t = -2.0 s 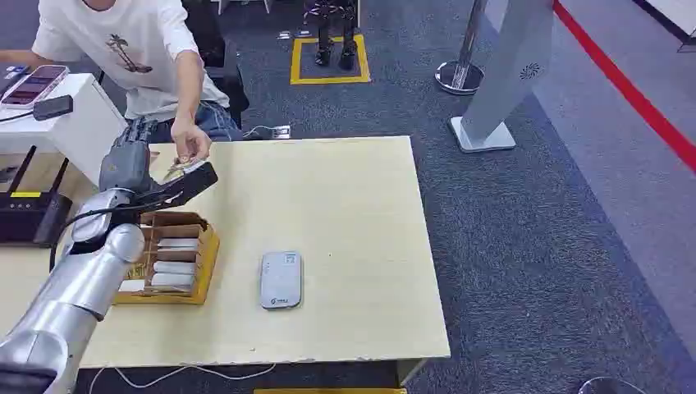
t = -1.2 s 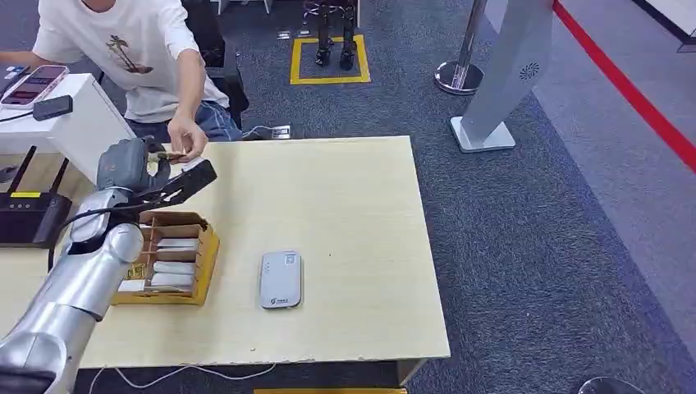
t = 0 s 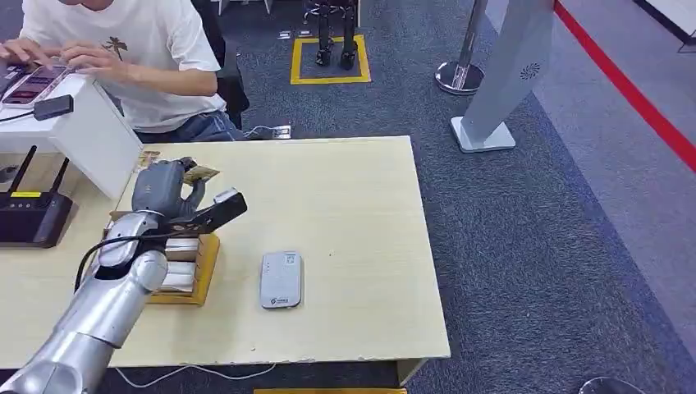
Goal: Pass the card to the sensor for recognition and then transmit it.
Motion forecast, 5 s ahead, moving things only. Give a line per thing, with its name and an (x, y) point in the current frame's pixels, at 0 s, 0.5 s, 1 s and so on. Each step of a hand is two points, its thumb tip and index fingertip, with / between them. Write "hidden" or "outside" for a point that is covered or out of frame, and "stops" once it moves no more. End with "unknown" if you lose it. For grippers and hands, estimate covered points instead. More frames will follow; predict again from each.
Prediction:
gold card: (200, 174) (250, 225) (282, 266) (277, 276) (270, 279) (268, 280) (265, 279) (234, 228) (190, 159) (170, 138) (151, 117)
grey robot hand: (200, 178)/(191, 163) (249, 229)/(245, 214) (278, 270)/(277, 255) (275, 280)/(272, 264) (267, 283)/(265, 267) (266, 285)/(264, 268) (262, 283)/(260, 267) (233, 233)/(229, 217) (190, 164)/(183, 150) (170, 145)/(162, 129) (150, 126)/(140, 109)
human hand on the right: (74, 71)/(61, 56) (69, 78)/(53, 66) (67, 83)/(51, 71) (66, 83)/(48, 70) (65, 84)/(46, 71) (65, 84)/(49, 74) (66, 84)/(49, 75) (87, 79)/(77, 76) (128, 76)/(126, 83) (143, 90)/(140, 98) (159, 105)/(155, 114)
human hand on the left: (52, 52)/(50, 67) (51, 54)/(45, 71) (51, 56)/(40, 76) (53, 54)/(41, 73) (56, 49)/(42, 67) (54, 46)/(36, 61) (51, 38)/(34, 40) (51, 26)/(38, 14) (43, 29)/(26, 30) (42, 35)/(24, 36) (42, 40)/(21, 42)

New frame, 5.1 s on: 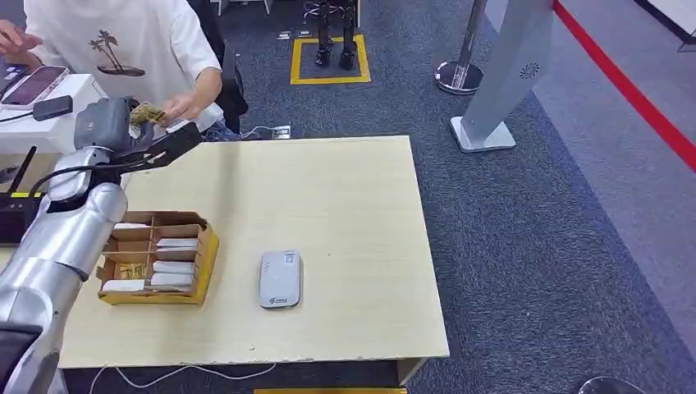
gold card: (147, 113) (151, 130) (155, 147) (159, 164) (153, 162) (147, 159) stops
grey robot hand: (146, 122)/(136, 104) (131, 147)/(132, 109) (117, 173)/(128, 114) (102, 198)/(124, 119) (98, 254)/(115, 175) (93, 309)/(105, 230) (104, 320)/(107, 244) (121, 312)/(118, 239) (134, 306)/(130, 231) (139, 311)/(143, 239) (148, 313)/(152, 242)
human hand on the right: (162, 108)/(158, 118) (163, 120)/(160, 131) (164, 133)/(161, 144) (165, 146)/(163, 158) (156, 145)/(153, 158) (148, 145)/(143, 159) (143, 148)/(139, 161) (138, 155)/(135, 169) stops
human hand on the left: (41, 41)/(21, 44) (42, 46)/(23, 51) (42, 51)/(26, 58) (42, 56)/(28, 65) outside outside outside outside outside outside outside

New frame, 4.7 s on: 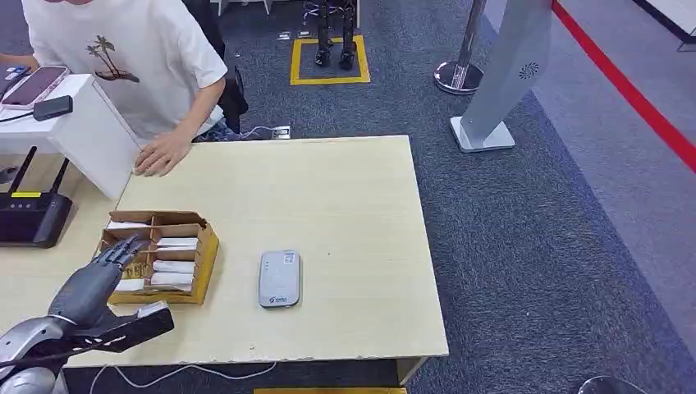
gold card: (132, 271) (132, 271) (132, 271) (132, 271) (132, 271) (132, 272) (133, 275) (147, 281) (144, 270) (101, 229) (84, 195)
grey robot hand: (142, 312)/(148, 242) (151, 313)/(154, 243) (157, 306)/(162, 239) (151, 306)/(157, 240) (144, 308)/(152, 242) (145, 304)/(154, 246) (141, 286)/(150, 260) (142, 277)/(150, 269) (125, 266)/(131, 255) (86, 227)/(91, 216) (77, 192)/(80, 177)
human hand on the right: (138, 158)/(135, 172) (138, 158)/(136, 172) (138, 149)/(134, 167) (139, 146)/(134, 165) (139, 145)/(135, 165) (138, 145)/(135, 165) (139, 145)/(136, 165) (139, 145)/(136, 165) (139, 143)/(137, 163) (133, 139)/(141, 165) (122, 137)/(145, 177)

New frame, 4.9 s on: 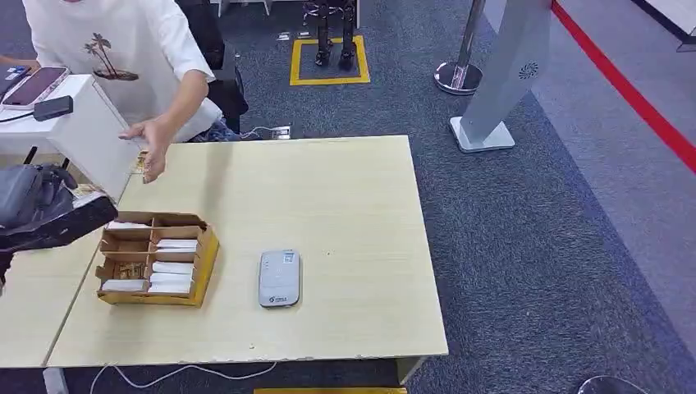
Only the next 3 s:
gold card: (84, 195) hidden hidden (143, 163) stops
grey robot hand: (72, 197)/(74, 182) (100, 171)/(104, 158) (121, 151)/(124, 133) (115, 159)/(109, 114) (106, 201)/(101, 160) (109, 265)/(100, 212) (120, 291)/(106, 226)
human hand on the right: (120, 136)/(145, 177) (131, 140)/(146, 173) (140, 141)/(147, 166) (141, 133)/(144, 155) (138, 151)/(135, 164) (153, 159)/(162, 170) (166, 185)/(196, 206)

